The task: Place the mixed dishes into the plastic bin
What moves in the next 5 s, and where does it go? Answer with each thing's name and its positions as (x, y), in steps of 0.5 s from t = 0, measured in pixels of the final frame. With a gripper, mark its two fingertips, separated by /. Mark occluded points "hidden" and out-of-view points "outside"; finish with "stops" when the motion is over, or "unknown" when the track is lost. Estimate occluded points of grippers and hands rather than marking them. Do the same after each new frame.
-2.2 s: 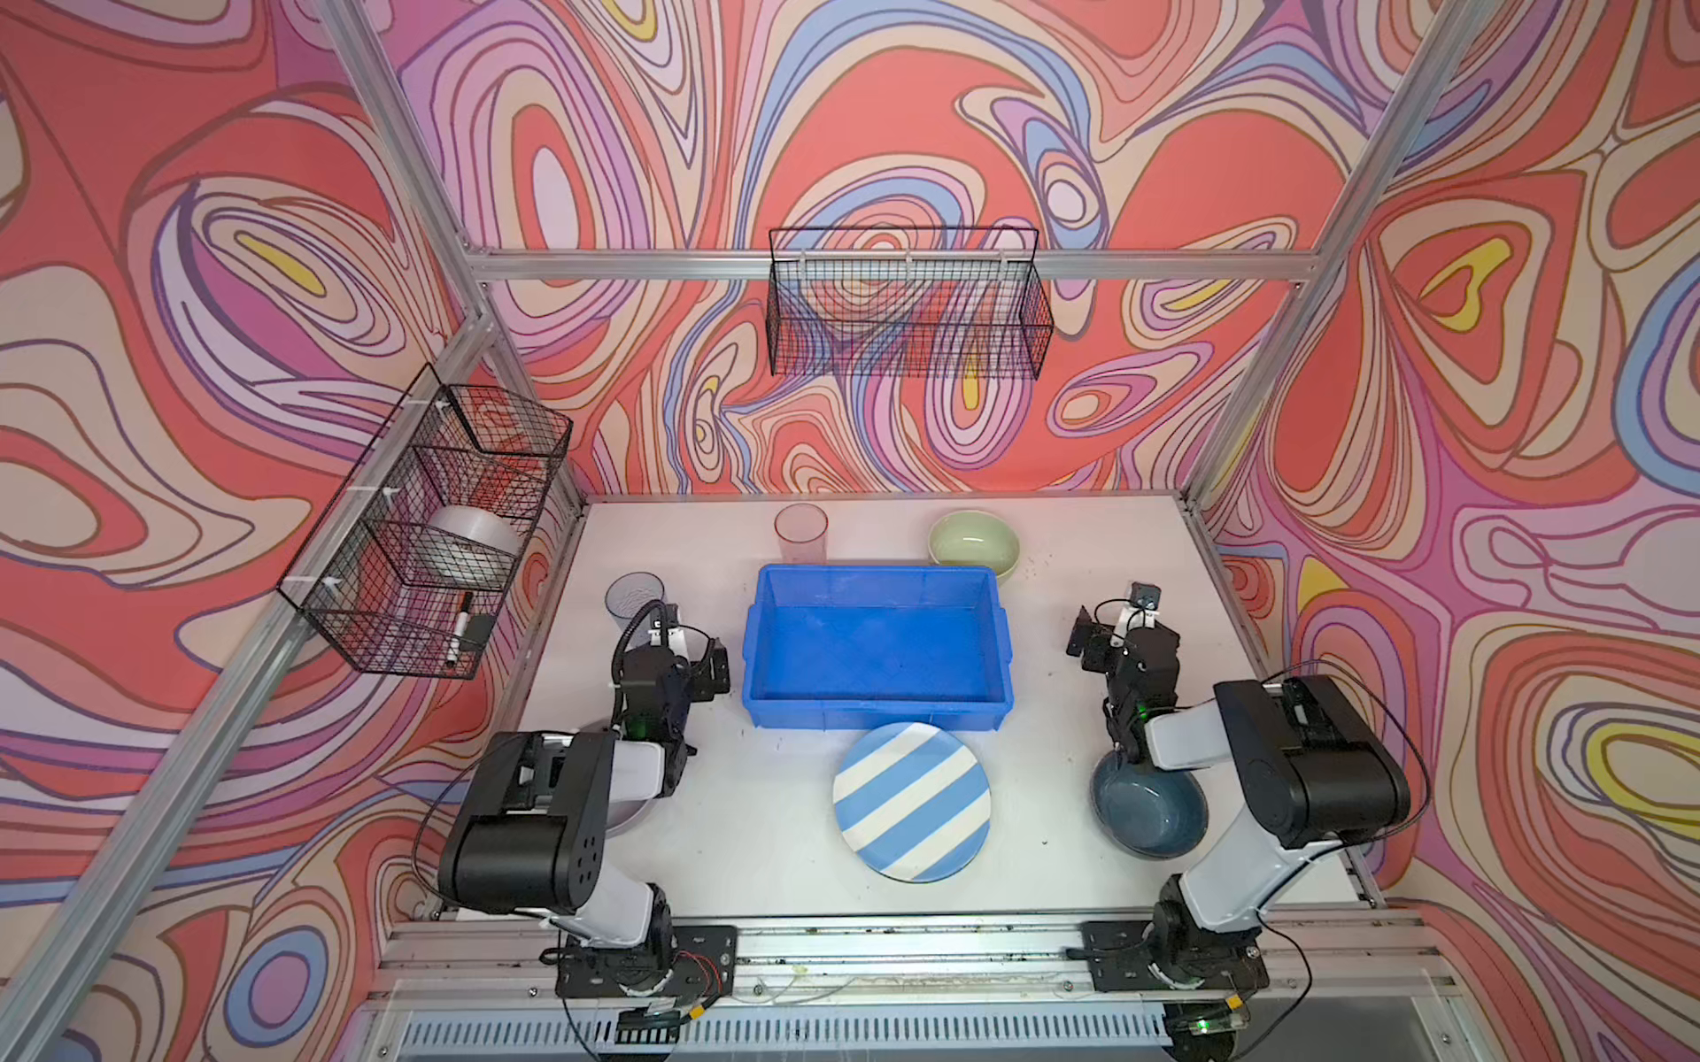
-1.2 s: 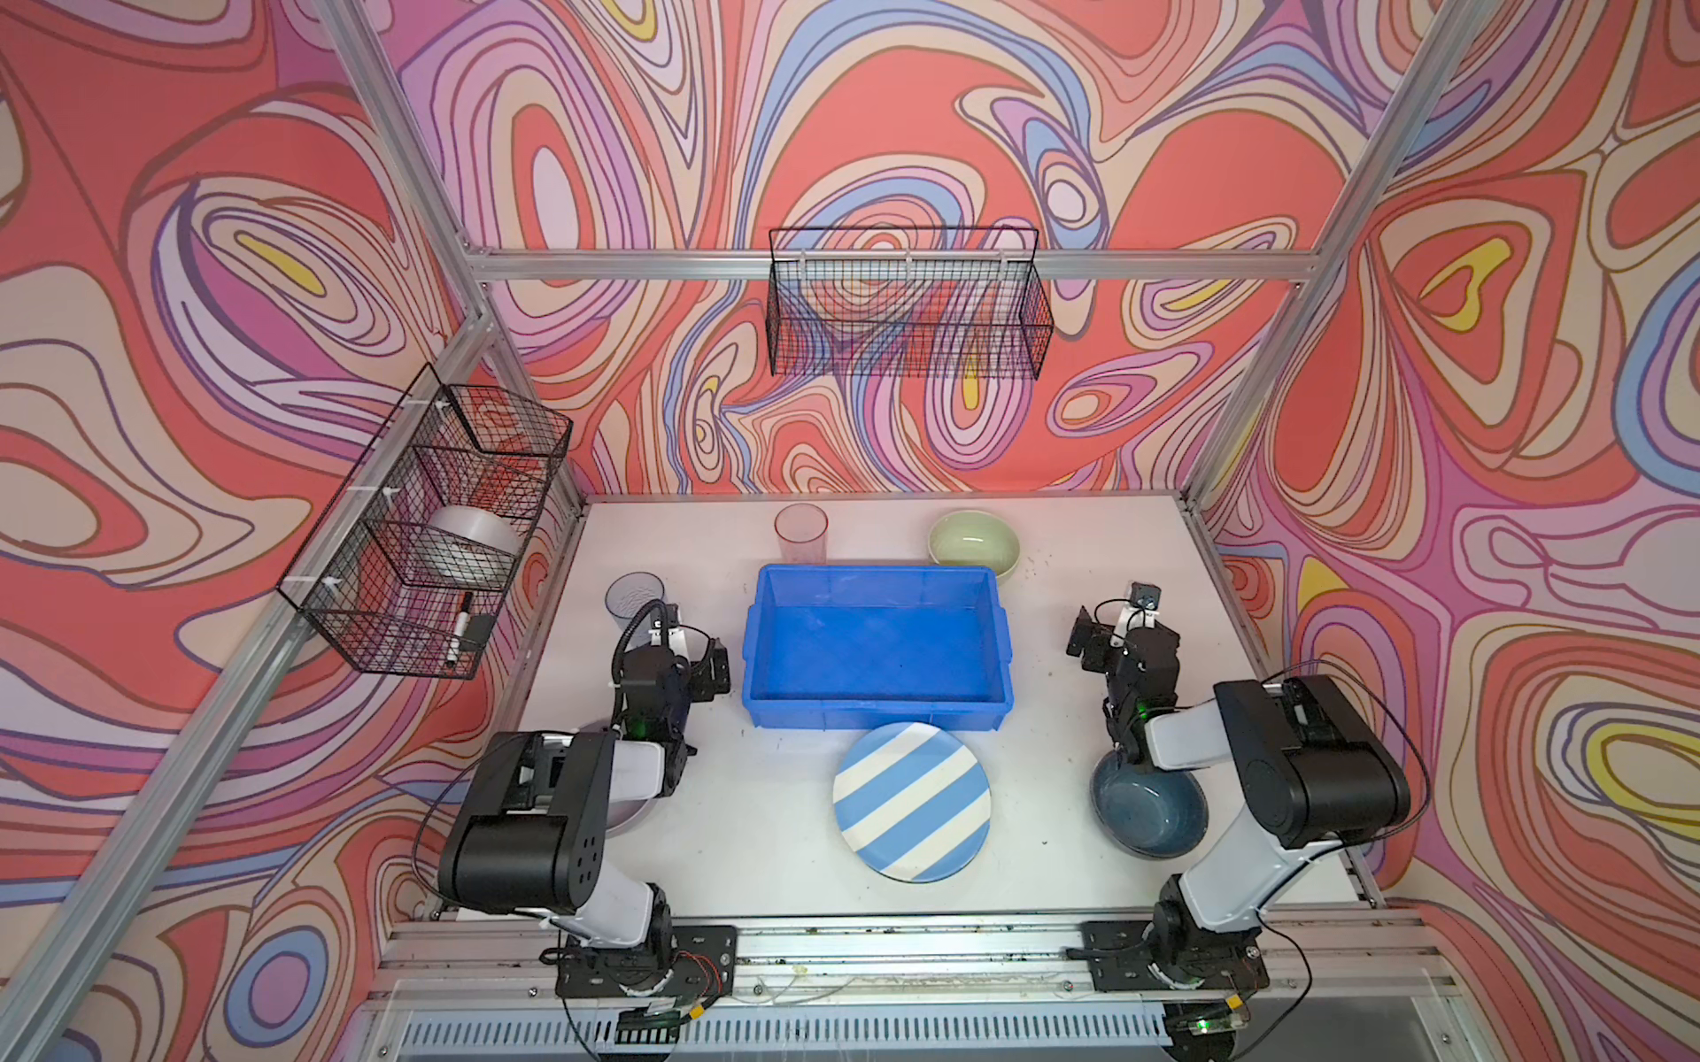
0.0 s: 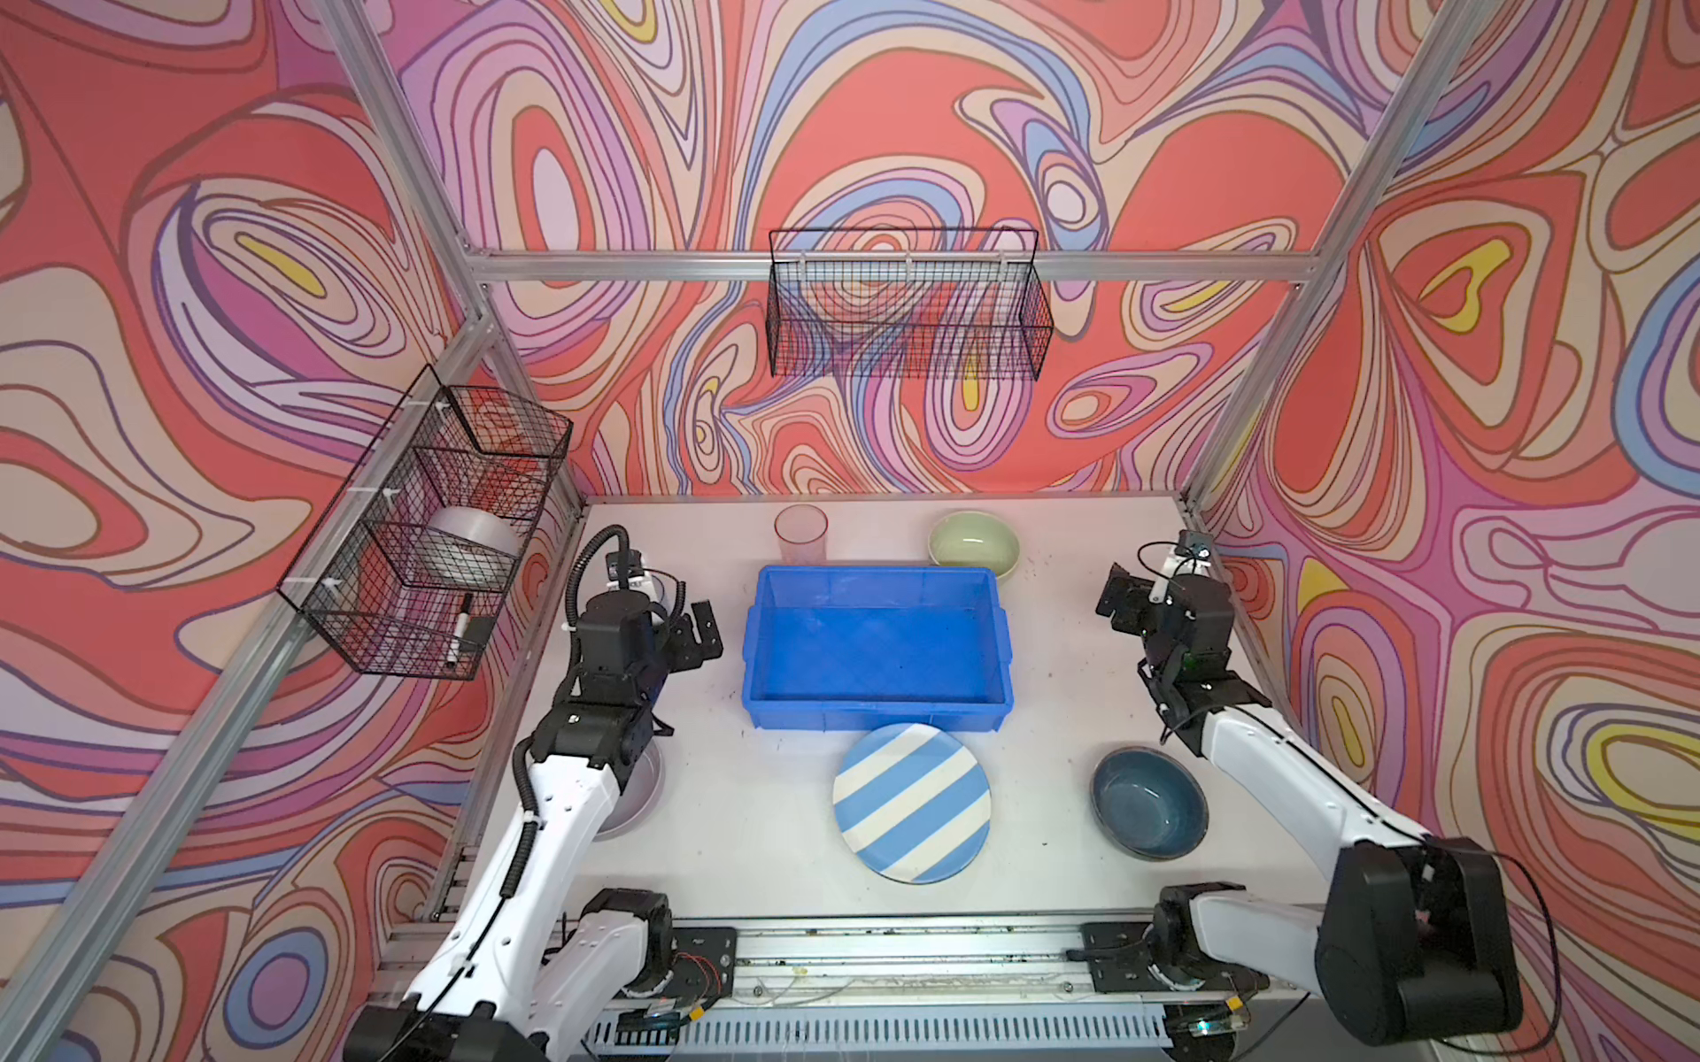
robot's left gripper: (638, 618)/(708, 605) (692, 695)/(754, 688) (731, 764)/(774, 760) (793, 794)/(827, 797) (812, 792)/(835, 792) (823, 799)/(839, 799) (829, 800)/(840, 800) (836, 799)/(842, 799) (840, 797)/(844, 797) stops
robot's right gripper: (1115, 567)/(1181, 582) (1088, 575)/(1143, 589) (1008, 655)/(1050, 661) (995, 730)/(1027, 736) (982, 762)/(1000, 766) (979, 774)/(992, 777) (975, 776)/(985, 779) (976, 784)/(987, 786) (978, 785)/(988, 789) (968, 771)/(976, 774) (968, 765)/(970, 765)

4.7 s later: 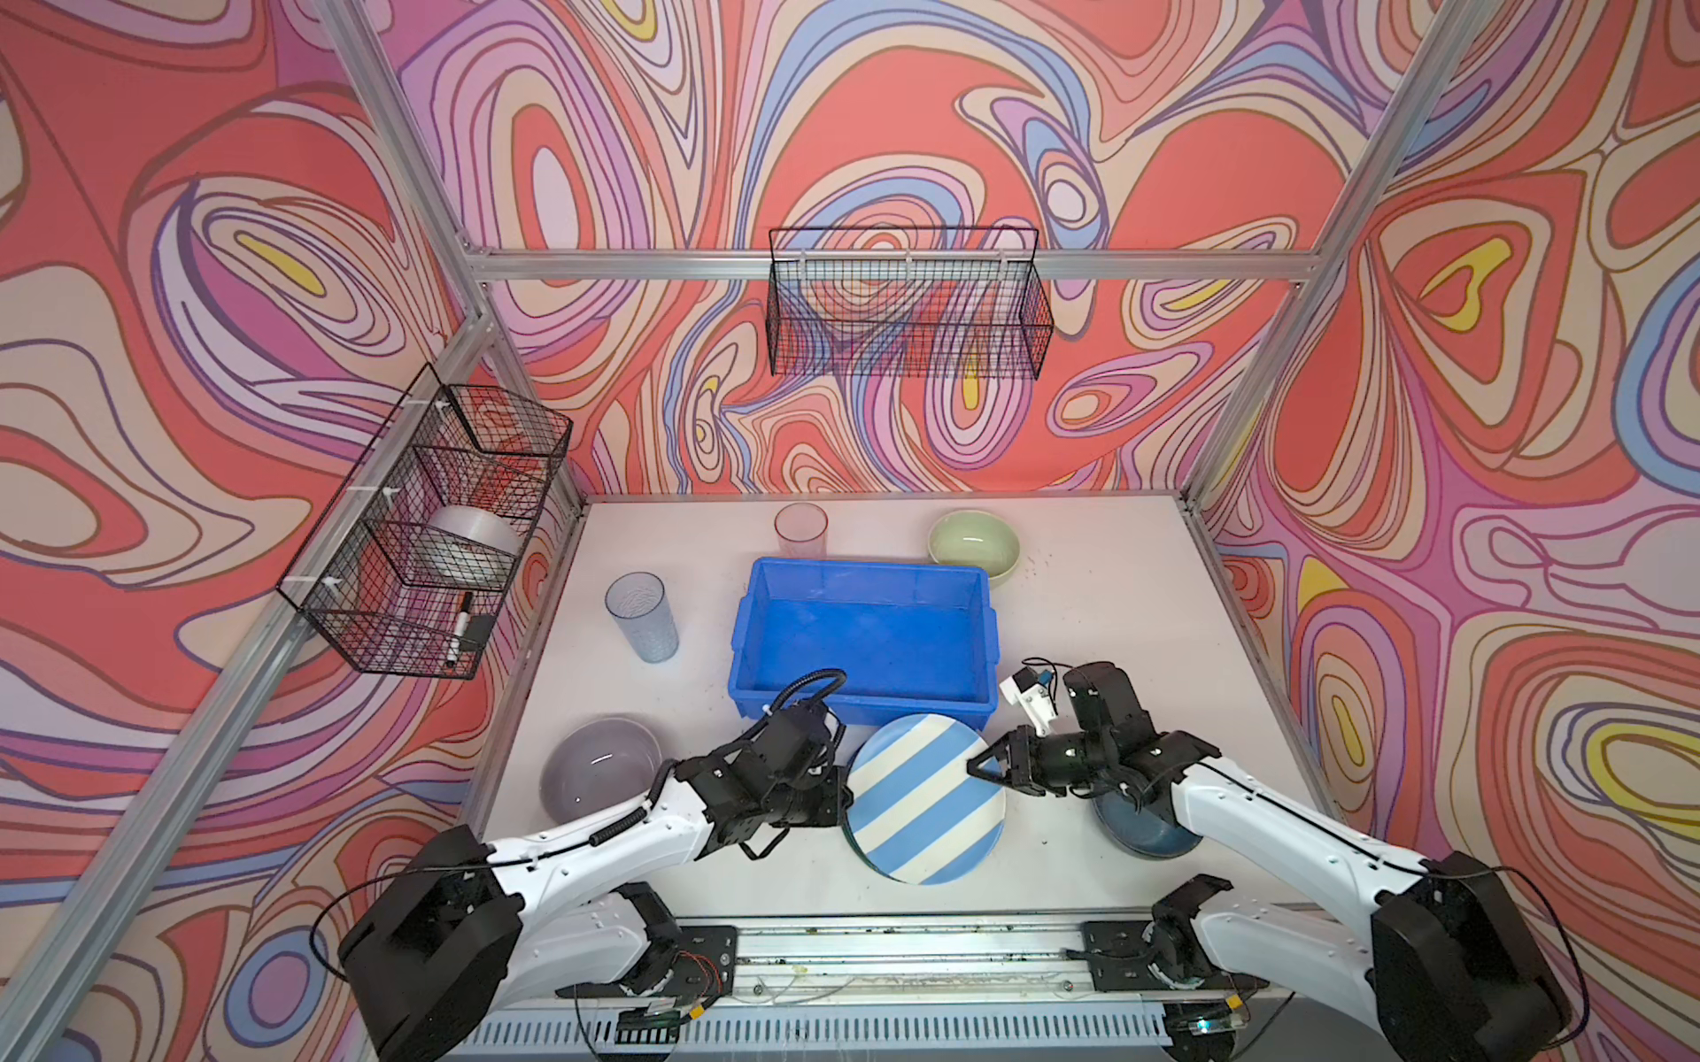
blue and white striped plate: (927, 796) (922, 786) (901, 704) (881, 633) (868, 621) (847, 634) (839, 640) stops
robot's left gripper: (847, 800)/(852, 800) (819, 760)/(845, 760) (719, 695)/(763, 683) (714, 681)/(750, 672) (733, 677)/(754, 671) (745, 676)/(760, 672) (753, 683)/(766, 679) (759, 685)/(772, 680) (759, 684)/(773, 679) (753, 681)/(772, 674) (752, 689)/(783, 683)
robot's right gripper: (968, 769)/(974, 771) (969, 756)/(970, 756) (958, 674)/(960, 674) (923, 597)/(925, 597) (908, 597)/(910, 598) (882, 622)/(884, 623) (872, 614)/(877, 617) (874, 620)/(891, 625) (876, 618)/(900, 625) (877, 620)/(903, 625) (894, 623)/(922, 626)

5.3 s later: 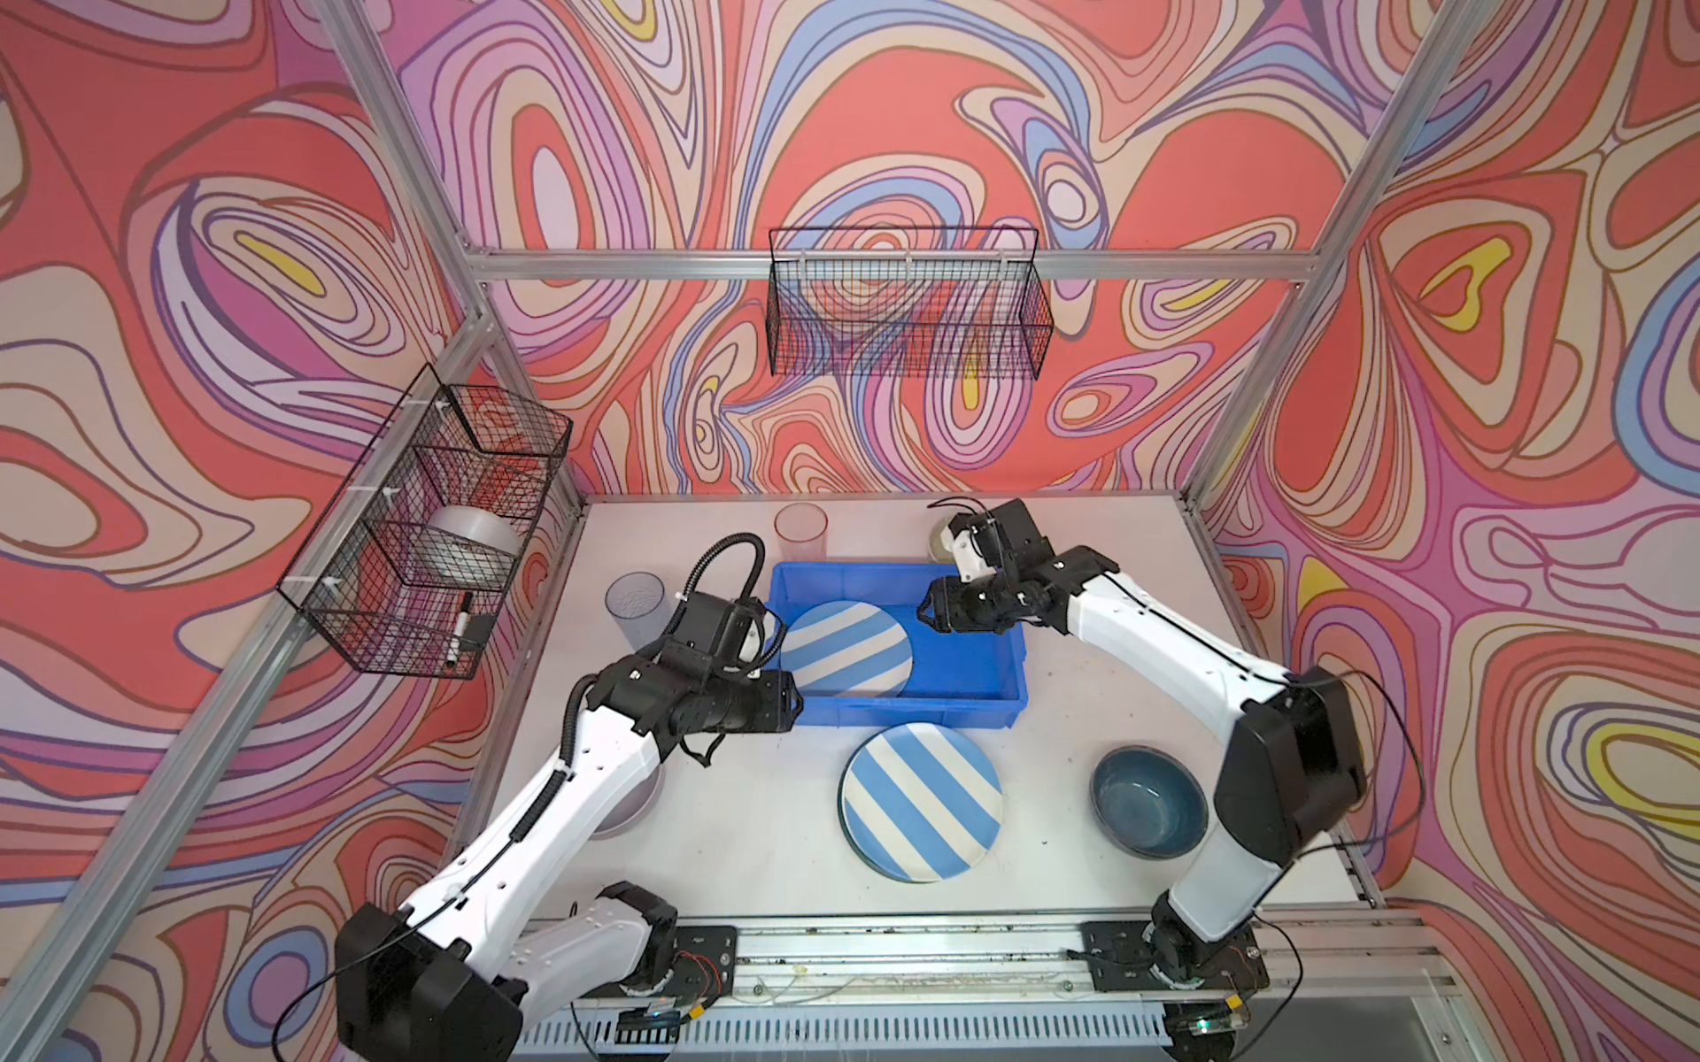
blue and white striped plate: (922, 802) (922, 802) (923, 801) (925, 800) (927, 799) (938, 798) (937, 794) (936, 792) (939, 785) (938, 710) (933, 633)
robot's left gripper: (769, 707)/(802, 706) (794, 764)/(822, 766) (829, 780)/(852, 782) (848, 789)/(868, 791) (850, 794)/(871, 797) (863, 796)/(884, 798) (862, 795)/(883, 798) (841, 773)/(870, 775) (780, 751)/(819, 750) (739, 736)/(778, 730) (731, 700)/(769, 693)
robot's right gripper: (920, 615)/(949, 615) (968, 706)/(994, 705) (988, 766)/(1014, 768) (984, 782)/(1009, 787) (981, 783)/(1004, 788) (987, 783)/(1001, 787) (988, 776)/(993, 777) (987, 777)/(990, 777) (995, 768)/(998, 768) (993, 694)/(995, 694) (986, 623)/(988, 623)

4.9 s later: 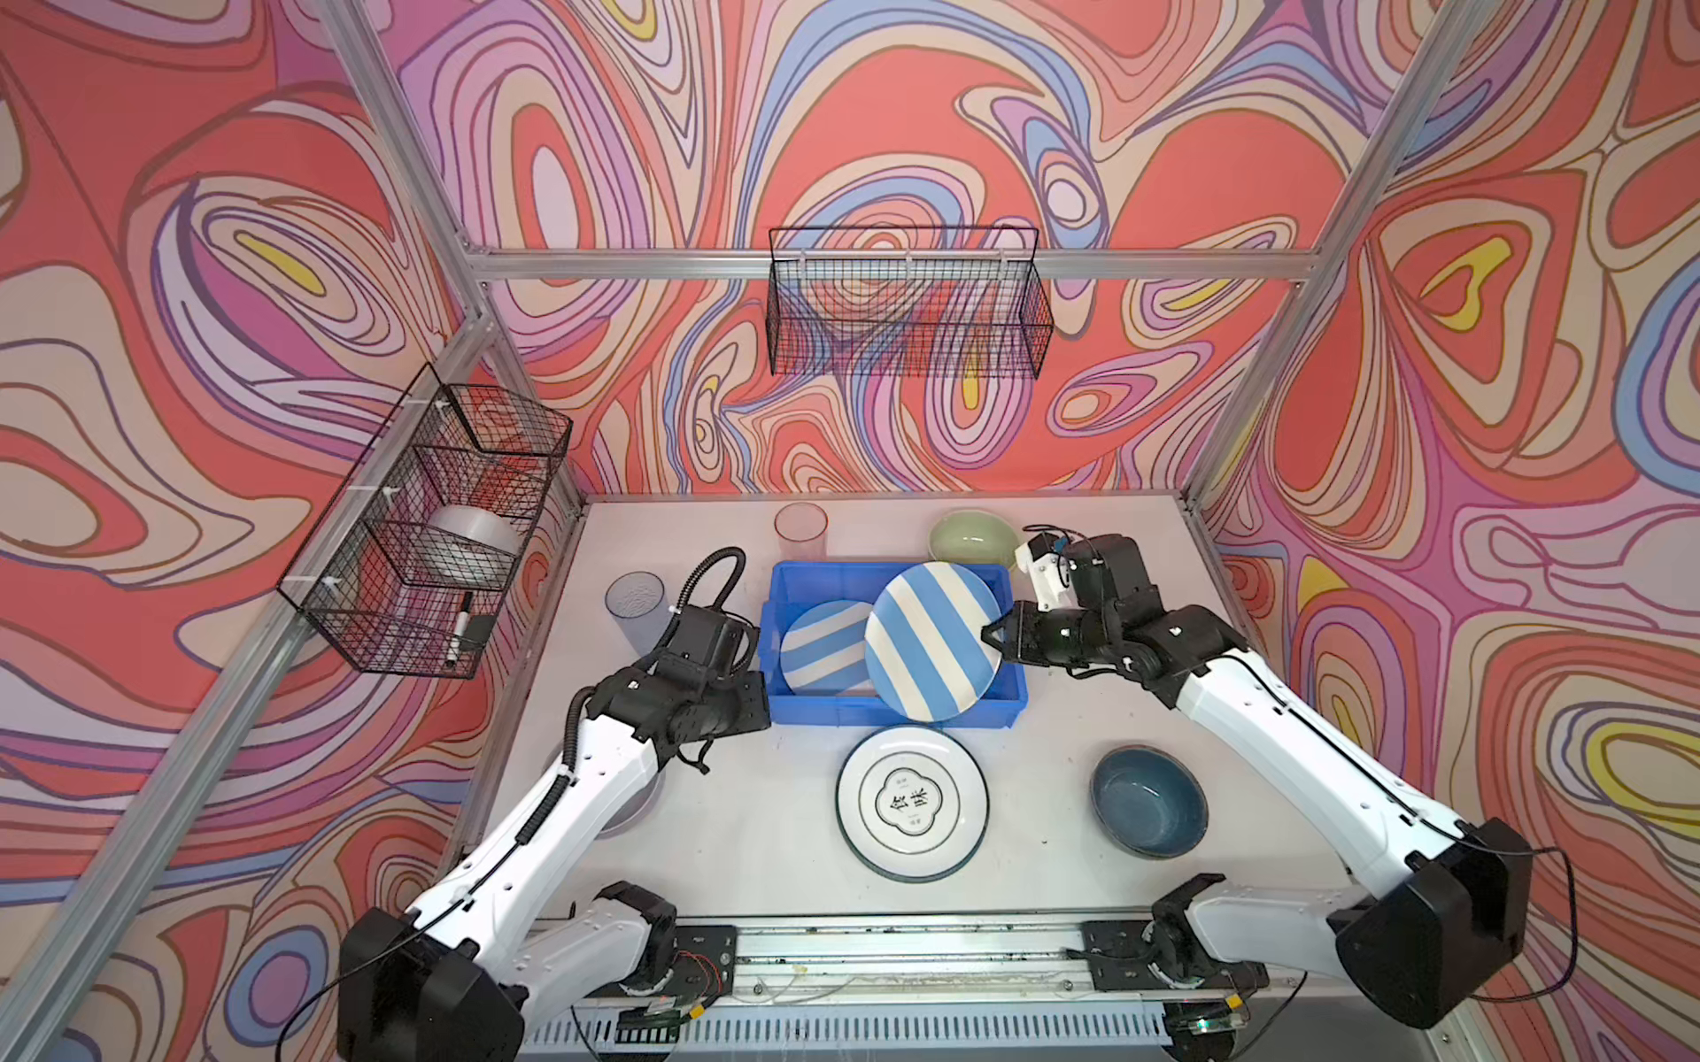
blue and white striped plate: (935, 640) (927, 608) (914, 605) (902, 621) (888, 632) (865, 637) (852, 645) (857, 646) stops
robot's left gripper: (729, 708)/(767, 701) (742, 674)/(778, 670) (749, 676)/(781, 673) (758, 674)/(783, 672) (760, 673)/(780, 671) stops
robot's right gripper: (985, 633)/(987, 633) (974, 605)/(976, 606) (960, 603)/(962, 604) (943, 621)/(944, 622) (931, 633)/(933, 634) (909, 633)/(910, 634) (901, 651)/(911, 655) (896, 646)/(917, 652) (908, 647)/(934, 652) (918, 640)/(952, 644) (902, 653)/(935, 655)

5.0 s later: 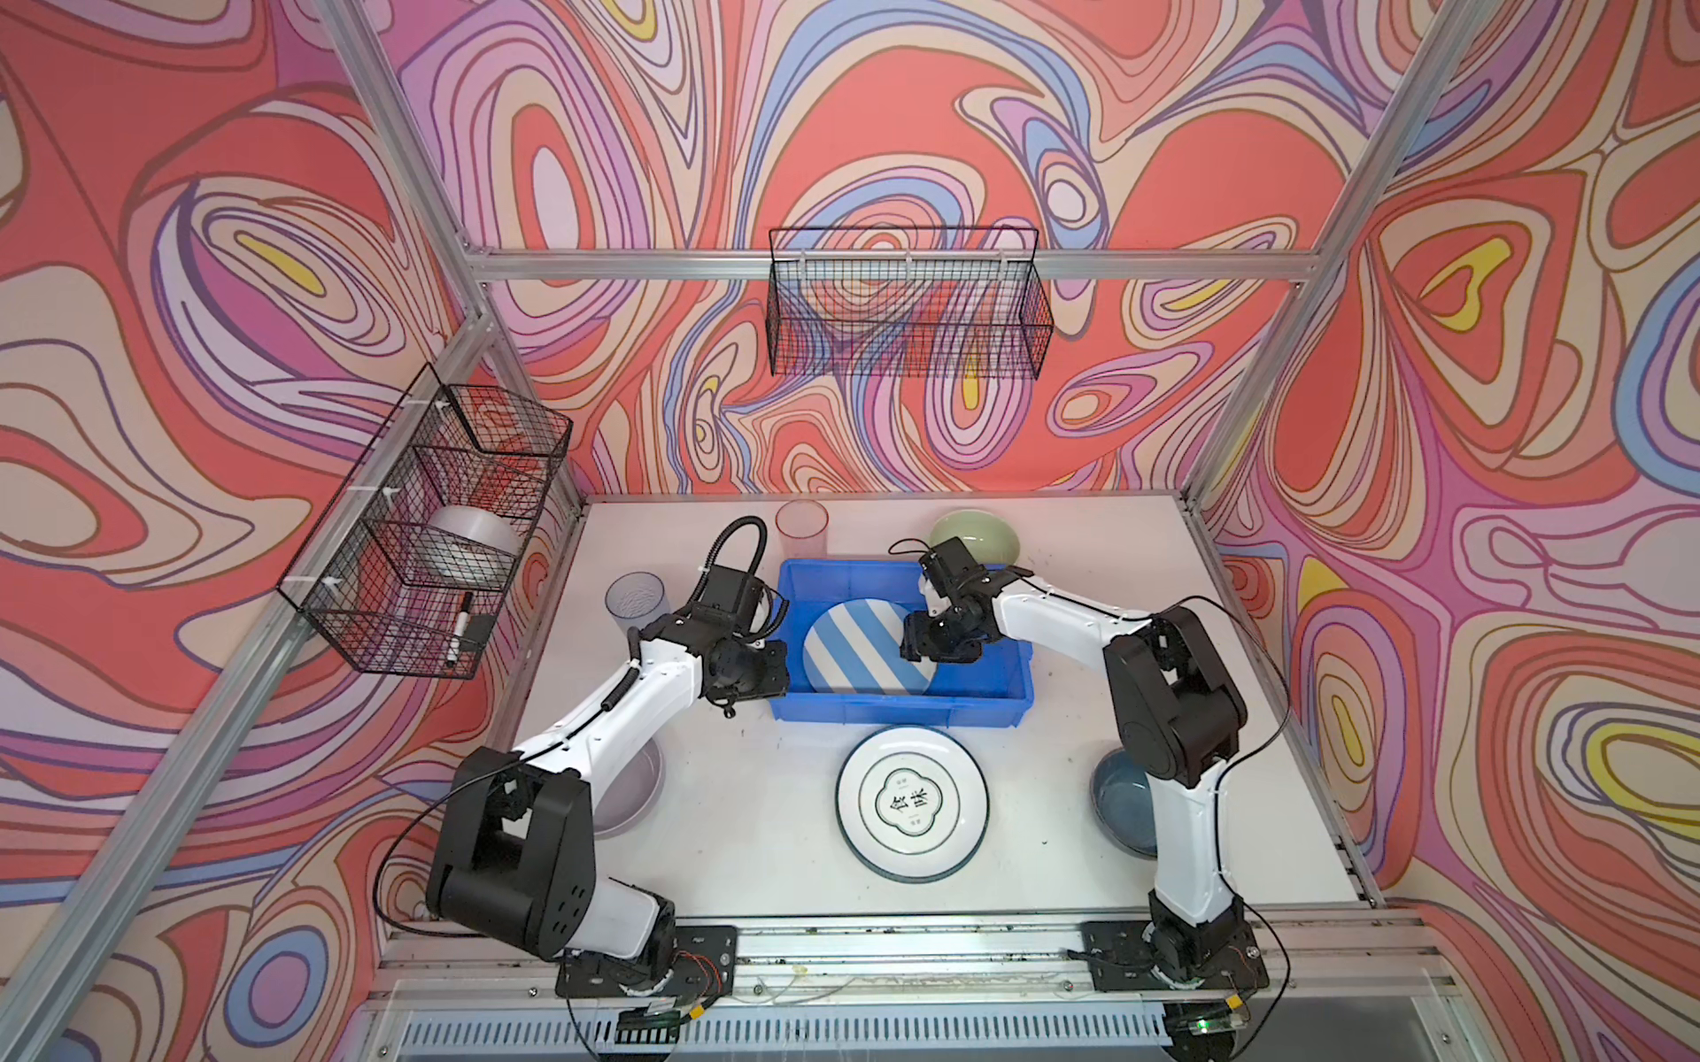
robot's left gripper: (768, 683)/(790, 680) (770, 684)/(791, 682) (753, 680)/(791, 676) (754, 688)/(797, 685) (794, 771)/(826, 773) (825, 785)/(851, 788) (837, 794)/(856, 796) stops
robot's right gripper: (902, 653)/(935, 655) (885, 654)/(917, 656) (901, 642)/(937, 643) (933, 637)/(967, 637) (971, 736)/(999, 735) (981, 779)/(1004, 783) (981, 792)/(998, 795) stops

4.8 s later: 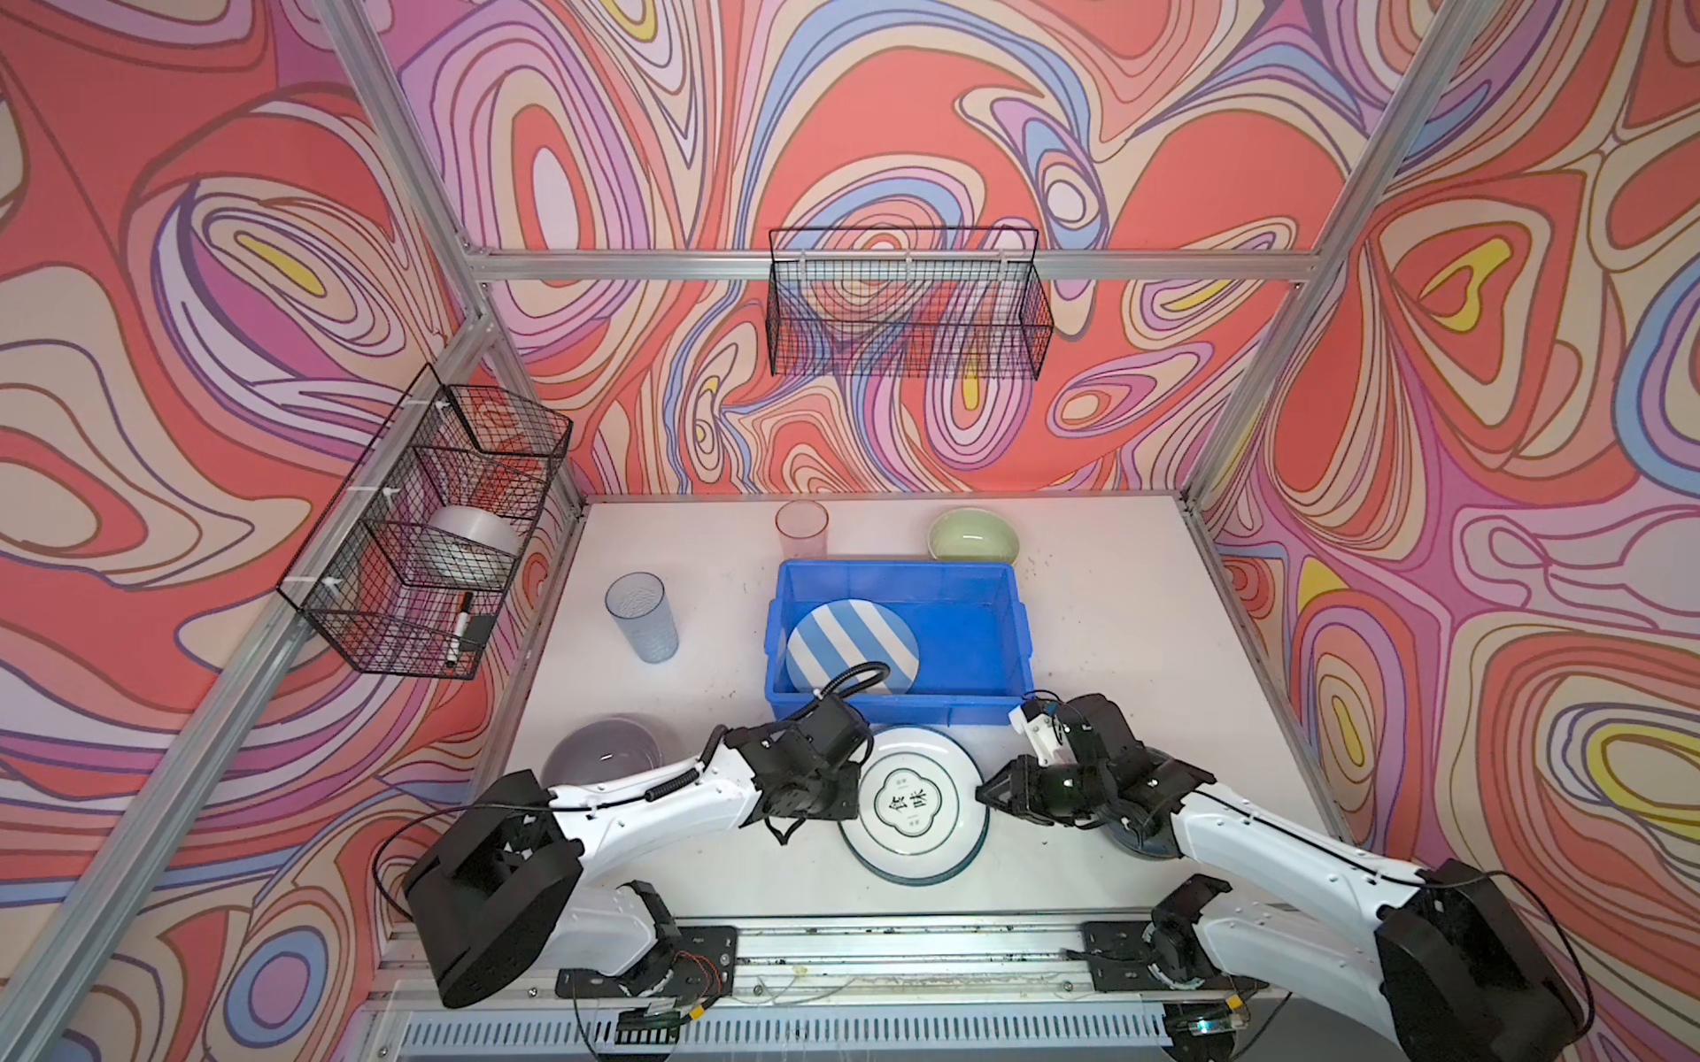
white plate with dark rim and emblem: (914, 802) (914, 802) (914, 800) (919, 795) (924, 790) (930, 786) (928, 729) (926, 672) (919, 626) (890, 621) (869, 632)
robot's left gripper: (840, 798)/(850, 799) (841, 796)/(850, 796) (840, 796)/(850, 797) (845, 798)/(855, 799) (848, 801)/(860, 802) (840, 791)/(862, 794) (788, 759)/(820, 760) (736, 703)/(768, 699) (753, 669)/(779, 667) (762, 668)/(785, 666) (767, 667)/(786, 665)
robot's right gripper: (975, 795)/(985, 799) (976, 799)/(986, 803) (976, 797)/(985, 800) (968, 784)/(976, 786) (967, 784)/(970, 785) (970, 770)/(972, 770) (975, 750)/(978, 750) (973, 673)/(977, 673) (963, 606)/(966, 607) (929, 597)/(932, 599) (907, 623)/(909, 625)

